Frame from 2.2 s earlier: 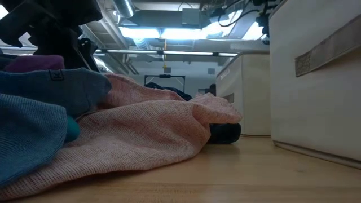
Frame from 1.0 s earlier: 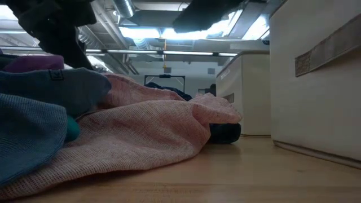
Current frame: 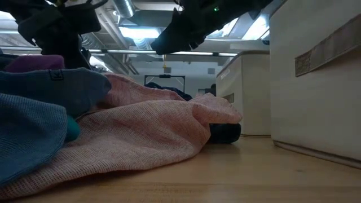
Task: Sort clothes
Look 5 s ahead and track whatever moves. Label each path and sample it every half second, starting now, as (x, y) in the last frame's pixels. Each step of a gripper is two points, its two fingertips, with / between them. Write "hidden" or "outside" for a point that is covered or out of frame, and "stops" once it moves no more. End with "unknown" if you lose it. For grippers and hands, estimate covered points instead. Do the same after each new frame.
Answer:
gray sock: hidden hidden (104, 78) (112, 49) (125, 37) (141, 31) hidden hidden hidden hidden hidden
robot's left gripper: (101, 85)/(97, 83) (104, 85)/(102, 85) (105, 80)/(105, 80) (124, 30)/(124, 30) (128, 20)/(128, 19) (131, 23)/(129, 17) (116, 38)/(111, 32) (116, 39)/(111, 33) (111, 40)/(105, 30) outside (35, 21)/outside
robot's right gripper: (153, 42)/(158, 48) (152, 42)/(158, 49) (152, 41)/(158, 48) (139, 6)/(143, 20) (132, 11)/(133, 15) (148, 9)/(148, 9) outside outside outside outside outside

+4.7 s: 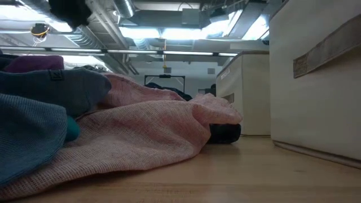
robot's left gripper: (88, 22)/(70, 3) outside outside outside outside outside (0, 34)/outside (30, 37)/outside (34, 35)/(1, 12) (31, 36)/outside outside
robot's right gripper: outside outside outside (12, 18)/(51, 43) (27, 68)/(37, 73) outside outside outside outside outside outside

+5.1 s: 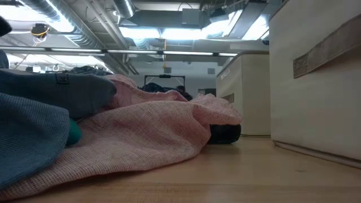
blue sock: (2, 63) (8, 65) (33, 71) (34, 73) hidden (59, 60) (112, 17) hidden hidden hidden hidden
robot's left gripper: outside outside (40, 81)/(22, 72) (67, 74)/(56, 64) (65, 60)/(53, 46) (56, 55)/(41, 42) (61, 55)/(48, 43) (67, 51)/(56, 39) (72, 44)/(62, 31) (72, 44)/(61, 31) (64, 44)/(49, 29)
robot's right gripper: outside outside (47, 33)/(73, 57) (38, 62)/(67, 81) (62, 87)/(65, 88) (80, 48)/(81, 49) outside outside outside outside outside

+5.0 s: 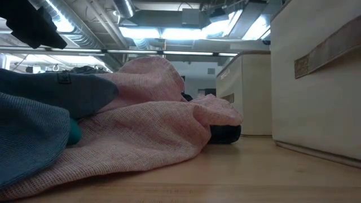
blue sock with logo: (42, 116) (42, 116) (42, 116) (41, 114) (38, 99) (119, 54) (217, 20) (290, 6) (304, 3) stops
robot's left gripper: (64, 44)/(49, 29) (54, 45)/(35, 28) (54, 45)/(35, 29) (52, 63)/(35, 49) (54, 61)/(38, 47) (56, 60)/(40, 47) (56, 60)/(41, 46) (55, 61)/(41, 46) (55, 61)/(41, 46) (55, 61)/(42, 46) (73, 35)/(58, 13)
robot's right gripper: outside outside outside (57, 79)/(80, 84) (65, 72)/(67, 72) outside outside outside outside outside outside

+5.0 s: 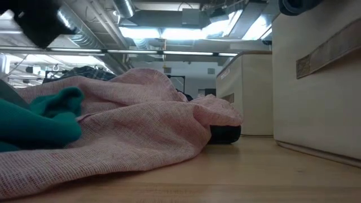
teal sock: (39, 122) (39, 122) (39, 122) (39, 122) (39, 122) (39, 122) (39, 122) (39, 122) (39, 122) (39, 125) (39, 97)
robot's left gripper: (73, 35)/(58, 13) (179, 23)/outside (289, 34)/(310, 9) outside outside outside outside (64, 23)/outside (58, 48)/(26, 25) (65, 49)/(37, 27) (67, 44)/(40, 20)
robot's right gripper: outside outside outside outside outside outside outside outside (20, 1)/(60, 33) (44, 96)/(72, 99) (58, 82)/(63, 83)

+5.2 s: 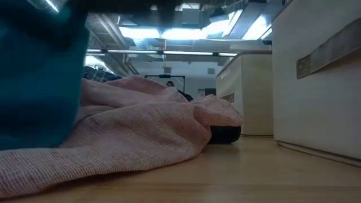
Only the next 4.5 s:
robot's left gripper: (67, 45)/(40, 20) (64, 44)/(36, 18) (64, 44)/(36, 17) (69, 44)/(45, 19) (70, 44)/(47, 20) (70, 45)/(47, 21) (68, 53)/(46, 32) (80, 65)/(62, 53) (118, 80)/(113, 78) (116, 90)/(112, 88)
robot's right gripper: (66, 3)/(67, 4) outside outside outside outside outside outside (151, 46)/(163, 57) (151, 106)/(162, 107) (160, 122)/(163, 121)

